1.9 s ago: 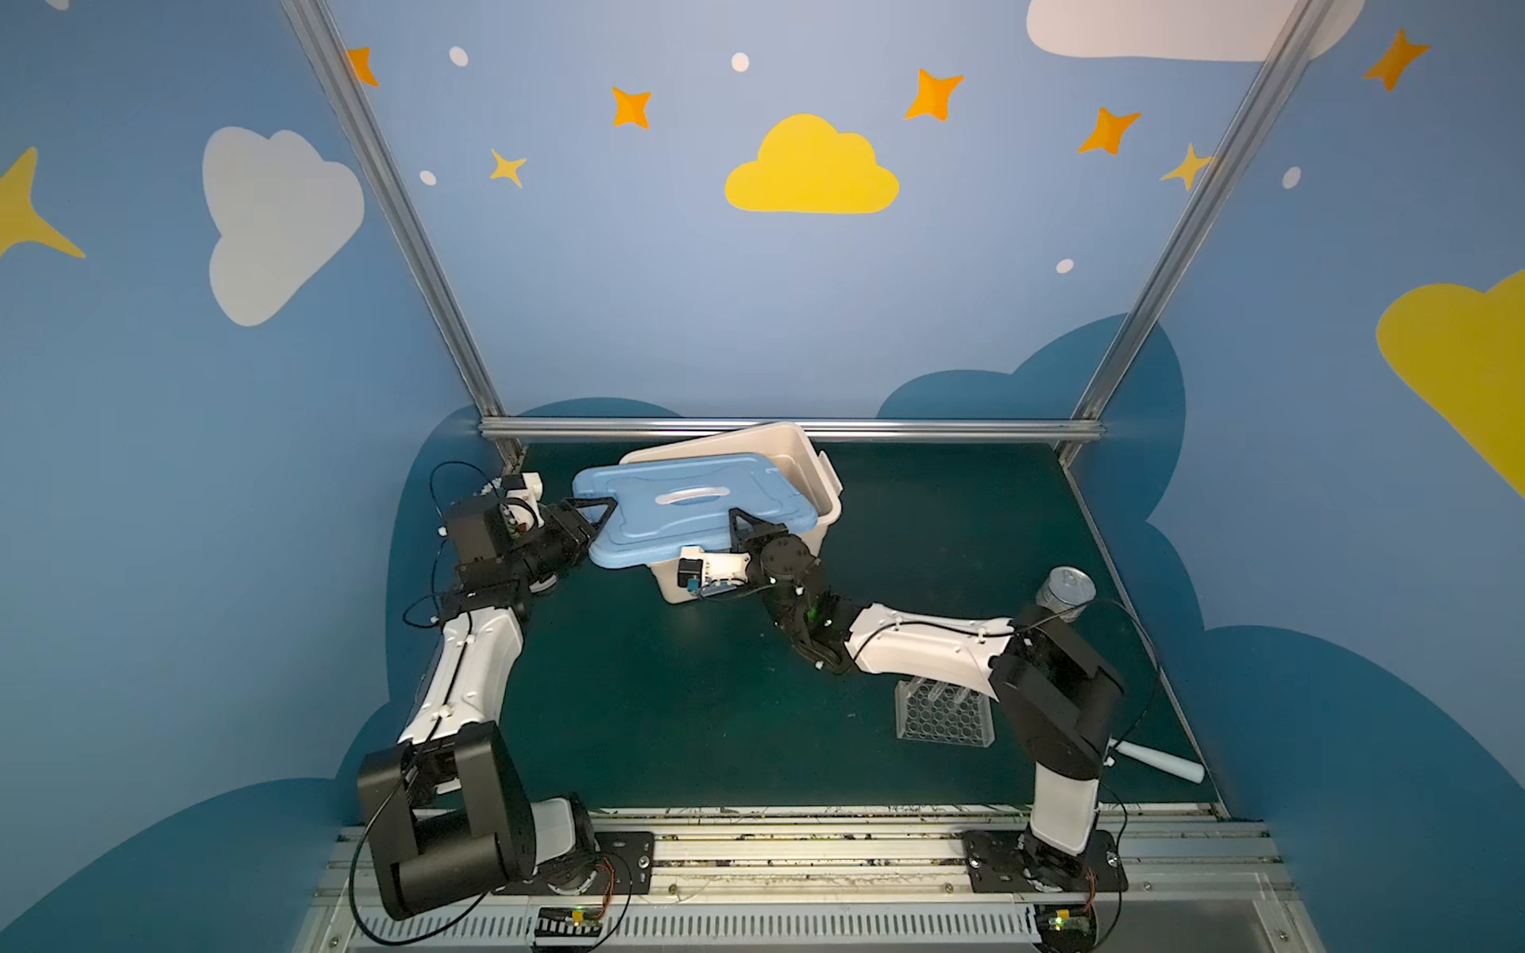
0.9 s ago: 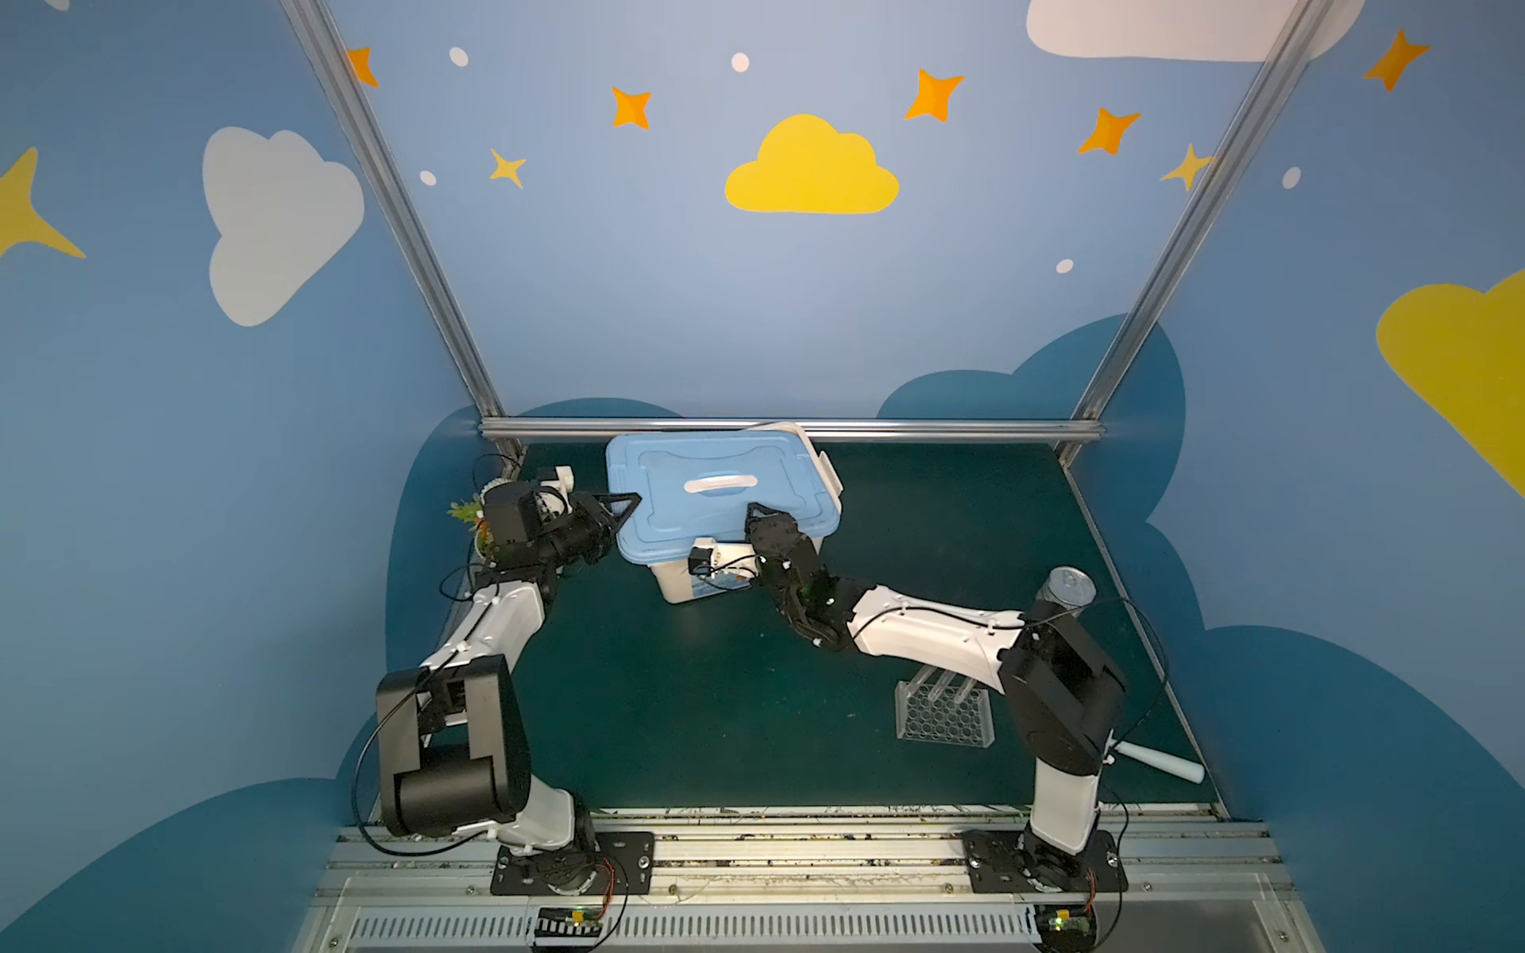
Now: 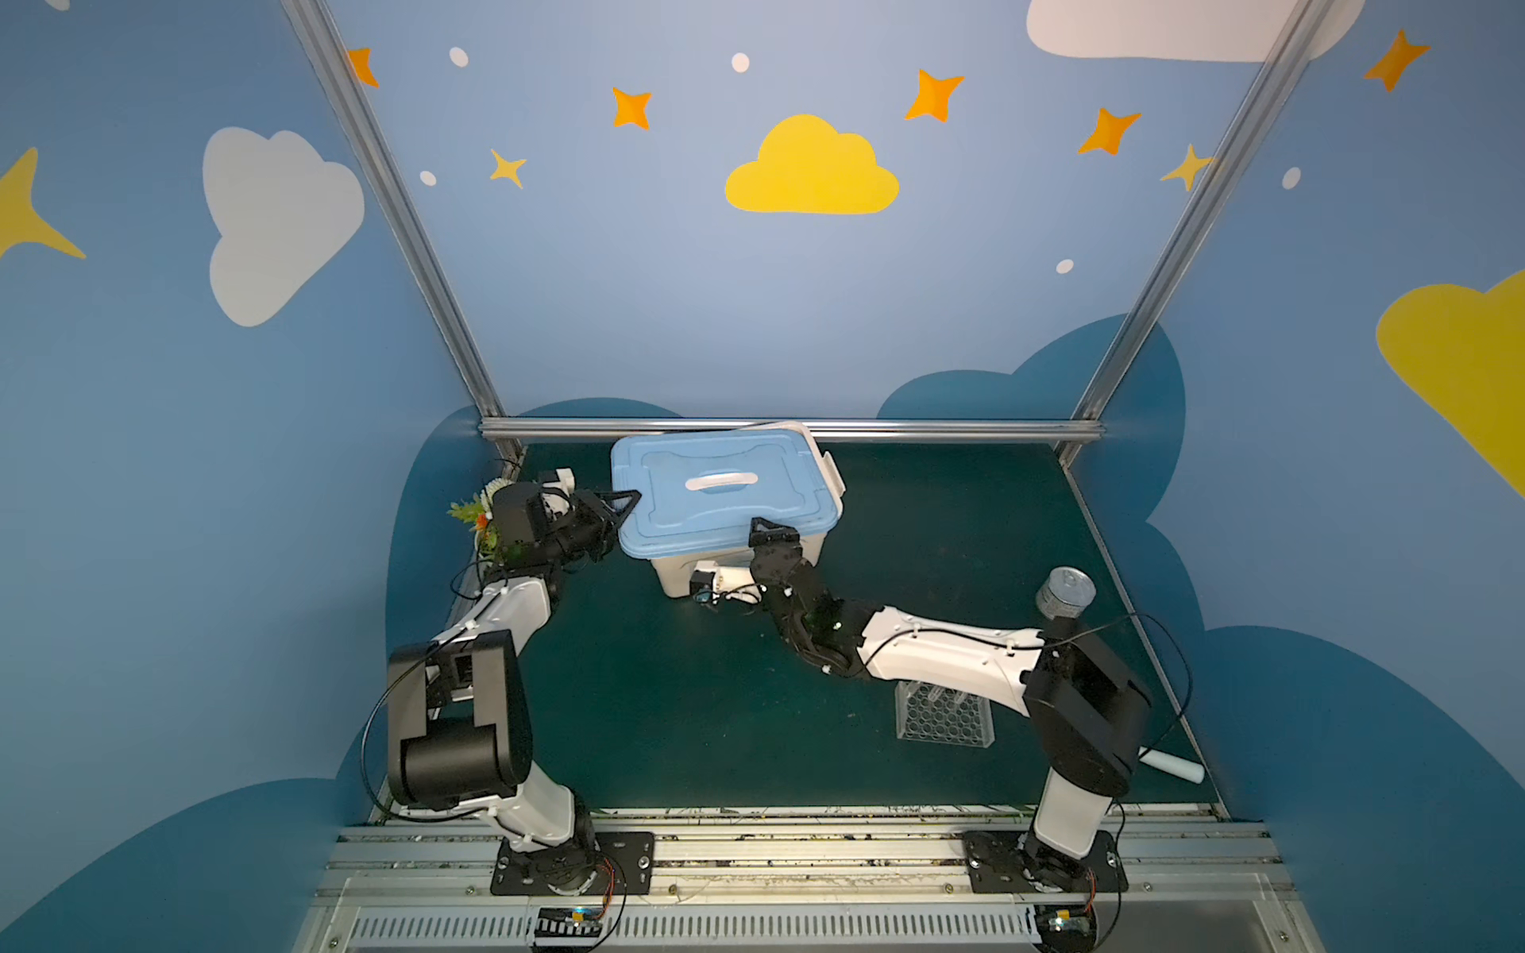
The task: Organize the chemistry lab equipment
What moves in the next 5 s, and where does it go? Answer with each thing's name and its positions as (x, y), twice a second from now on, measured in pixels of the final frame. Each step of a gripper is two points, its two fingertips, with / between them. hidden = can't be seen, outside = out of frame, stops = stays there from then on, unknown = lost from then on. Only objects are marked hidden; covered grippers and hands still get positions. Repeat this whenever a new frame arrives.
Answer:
robot's left gripper: (637, 503)/(639, 496) (641, 504)/(642, 497) (645, 499)/(646, 492) (647, 496)/(649, 490) (655, 490)/(657, 484) (655, 484)/(658, 476) (649, 490)/(653, 479) (649, 499)/(655, 488) (647, 510)/(655, 499) (634, 545)/(653, 520) (623, 543)/(649, 512)
robot's right gripper: (756, 560)/(758, 521) (805, 525)/(828, 482) (846, 490)/(880, 473) (829, 486)/(852, 486) (823, 485)/(845, 488) stops

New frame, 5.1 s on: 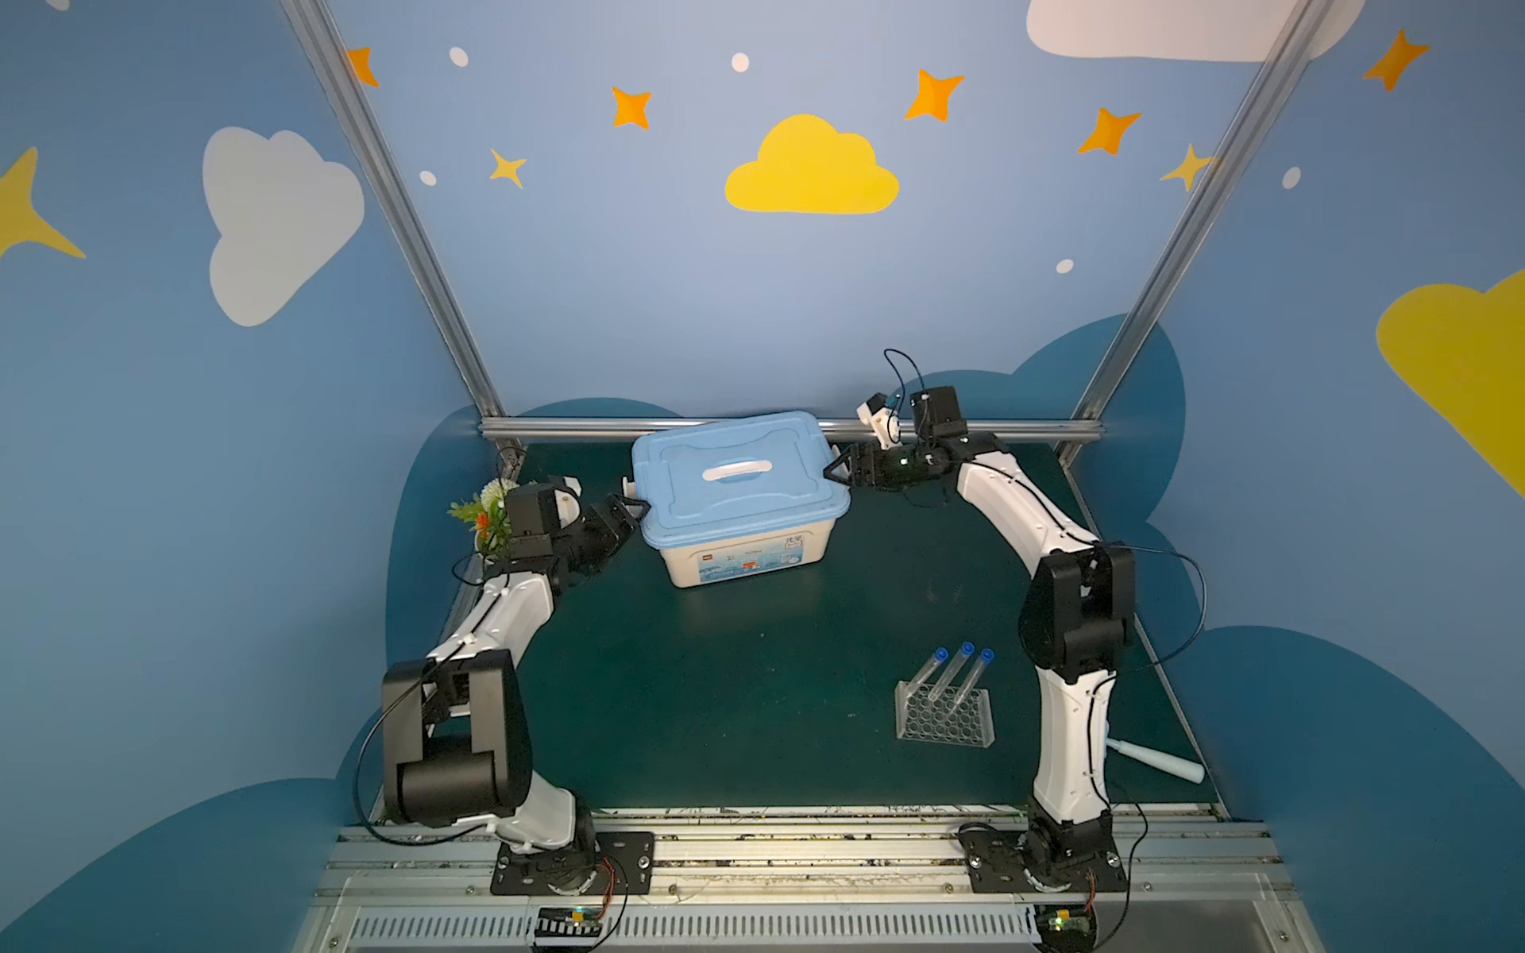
robot's left gripper: (622, 538)/(647, 506) (631, 526)/(653, 496) (636, 506)/(656, 479) (640, 504)/(654, 486) (638, 503)/(652, 487) (636, 501)/(650, 487) (640, 499)/(655, 488) (635, 490)/(656, 476) (604, 502)/(649, 480) (549, 562)/(603, 535) (546, 606)/(601, 582)
robot's right gripper: (827, 472)/(853, 476) (837, 461)/(860, 472) (826, 464)/(846, 479) (820, 469)/(837, 481) (815, 476)/(835, 485) (811, 464)/(832, 470) (801, 464)/(823, 469) (831, 454)/(858, 460) (873, 483)/(905, 489) (972, 542)/(1021, 548) (977, 582)/(1026, 589)

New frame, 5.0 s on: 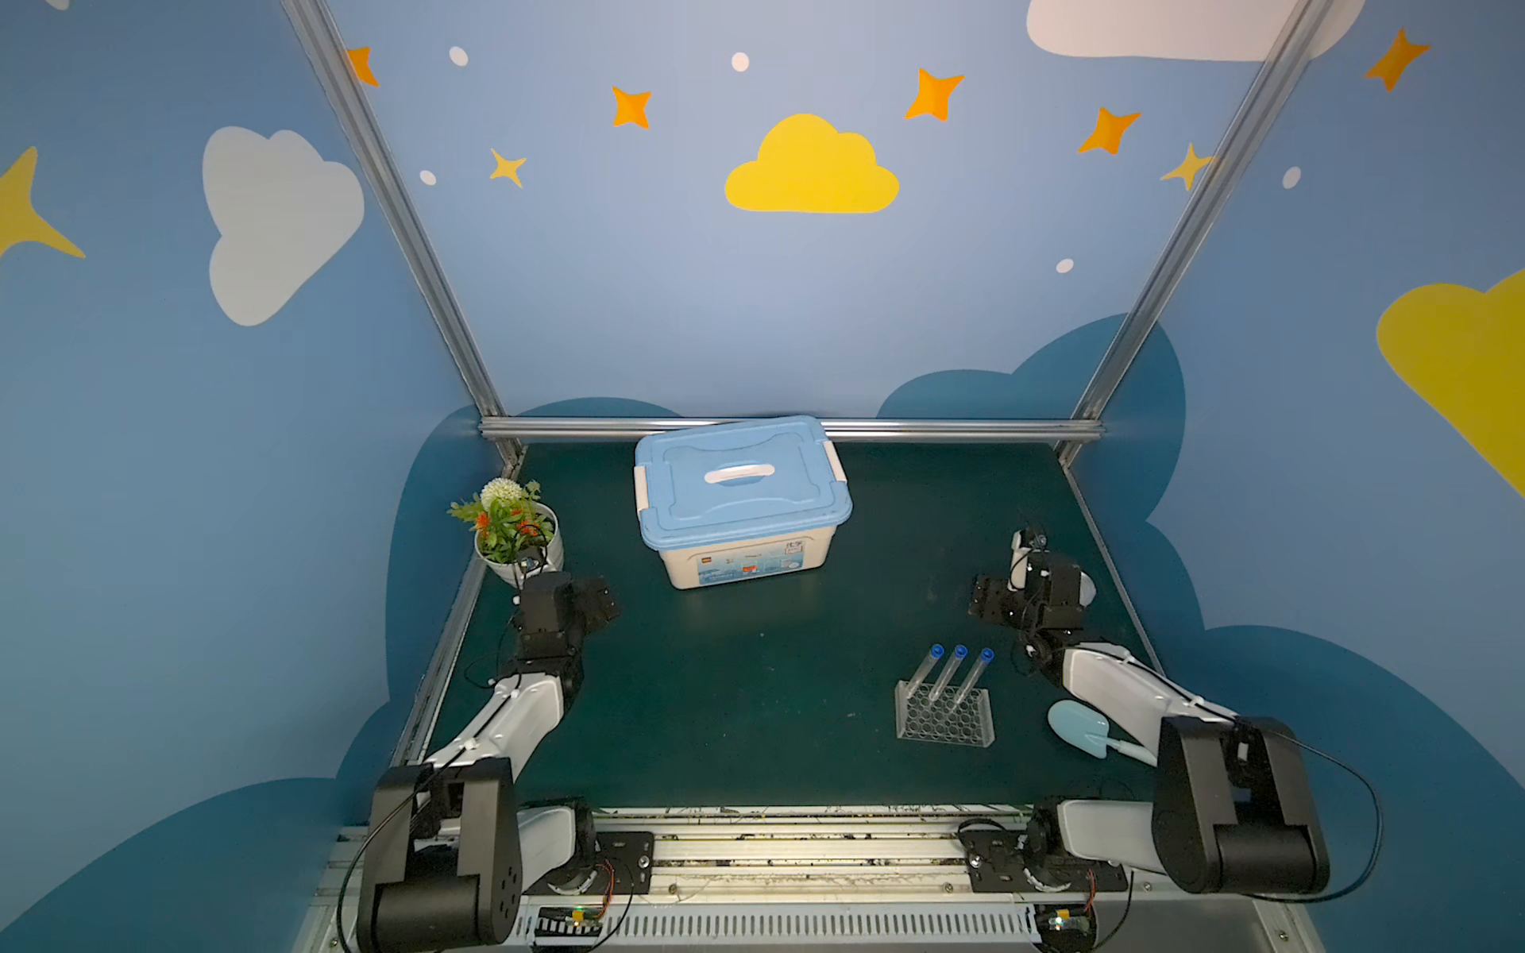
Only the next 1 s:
robot's left gripper: (546, 606)/(601, 582) (551, 596)/(607, 579) (577, 594)/(632, 588)

